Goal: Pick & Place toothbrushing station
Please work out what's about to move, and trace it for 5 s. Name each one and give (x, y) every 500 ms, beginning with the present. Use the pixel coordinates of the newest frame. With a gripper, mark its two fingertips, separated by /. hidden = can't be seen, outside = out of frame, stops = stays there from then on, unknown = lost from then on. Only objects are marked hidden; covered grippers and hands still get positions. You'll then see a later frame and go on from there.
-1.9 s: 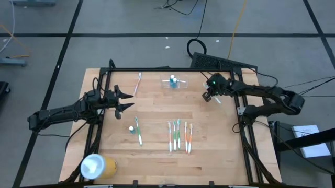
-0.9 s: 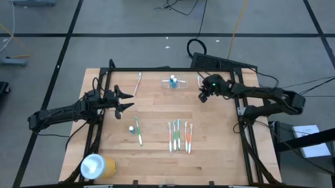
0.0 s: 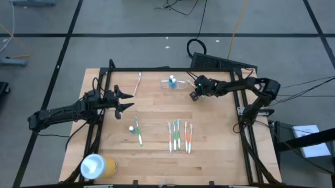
green and white toothbrush: (198, 89) (201, 85) (191, 77) (182, 72) (179, 70) (179, 74) stops
robot's left gripper: (134, 97)/(135, 103) (134, 97)/(135, 103) (134, 97)/(135, 103) (134, 97)/(135, 103) (134, 97)/(135, 103) (134, 97)/(135, 103) (134, 97)/(135, 103) (134, 97)/(135, 103) (134, 97)/(135, 103) (134, 96)/(134, 102) (132, 87)/(134, 92)
robot's right gripper: (202, 96)/(202, 96) (202, 90)/(202, 90) (190, 78)/(190, 78) (181, 72)/(181, 72) (177, 70)/(178, 69) (177, 71)/(178, 70) (176, 76)/(177, 73) (188, 92)/(188, 88) (201, 101)/(200, 98) (203, 104)/(202, 101) (203, 107)/(202, 104)

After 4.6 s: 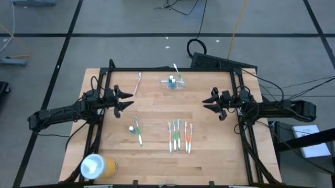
pink and white toothbrush: (138, 84) (138, 84) (138, 84) (136, 85) (134, 85) (134, 86) (134, 86) (134, 86) (140, 84) (164, 69) (165, 68)
robot's left gripper: (134, 95)/(134, 102) (134, 88)/(137, 92) (136, 82)/(142, 84) (139, 78)/(145, 80) (137, 77)/(143, 78) (136, 75)/(142, 77) (136, 79)/(141, 81) (140, 82)/(140, 82) (148, 74)/(149, 75) (166, 65)/(166, 65) (167, 58)/(167, 58)

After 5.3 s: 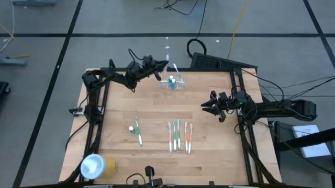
pink and white toothbrush: (166, 68) (163, 70) (161, 72) (161, 73) (161, 74) (160, 72) (160, 70) (162, 70) (165, 71) stops
robot's left gripper: (168, 61)/(168, 61) (163, 64)/(163, 64) (163, 66)/(164, 67) (163, 68)/(164, 68) (163, 67)/(163, 68) (161, 65)/(162, 66) (160, 63)/(163, 65) (163, 67)/(166, 70) (162, 68)/(165, 71) (174, 71)/(175, 74) (180, 73)/(183, 76)

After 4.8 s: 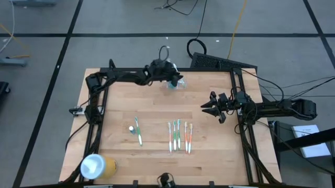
robot's left gripper: (180, 74)/(183, 76) (174, 73)/(178, 76) (165, 66)/(170, 69) (163, 67)/(168, 70) (161, 67)/(166, 70) (167, 81)/(170, 88) (138, 115)/(139, 122) (129, 120)/(134, 124) (126, 123)/(131, 127) (126, 123)/(131, 128) (124, 125)/(129, 130)

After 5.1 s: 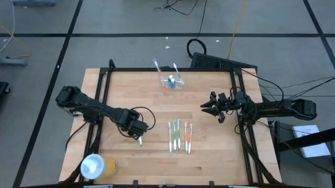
small blue bottle with white cap: hidden hidden hidden hidden hidden (163, 71) (169, 71) (173, 72) (174, 74) (173, 76) (172, 78)
robot's left gripper: (123, 125)/(129, 130) (127, 127)/(133, 131) (129, 127)/(132, 130) (130, 124)/(133, 126) (144, 105)/(146, 108) (155, 76)/(156, 79) (165, 69)/(166, 72) (170, 68)/(171, 71) (171, 70)/(172, 73) (169, 73)/(170, 76) (169, 73)/(170, 76)

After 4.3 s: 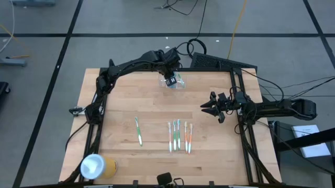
small blue bottle with white cap: (173, 75) (172, 77) (172, 79) (171, 81) stops
robot's left gripper: (170, 72)/(171, 74) (169, 74)/(170, 76) (168, 77)/(169, 79) (168, 79)/(169, 82) (165, 76)/(168, 84) (165, 74)/(167, 83) (155, 91)/(155, 101) (140, 105)/(141, 113) (139, 104)/(138, 114) (125, 99)/(123, 109) (124, 95)/(124, 105)
robot's right gripper: (201, 110)/(200, 107) (202, 110)/(200, 107) (201, 110)/(200, 107) (201, 110)/(200, 107) (201, 110)/(200, 107) (201, 111)/(200, 108) (201, 119)/(200, 116) (201, 119)/(199, 116) (195, 123)/(194, 118) (191, 129)/(194, 125) (188, 129)/(192, 126)

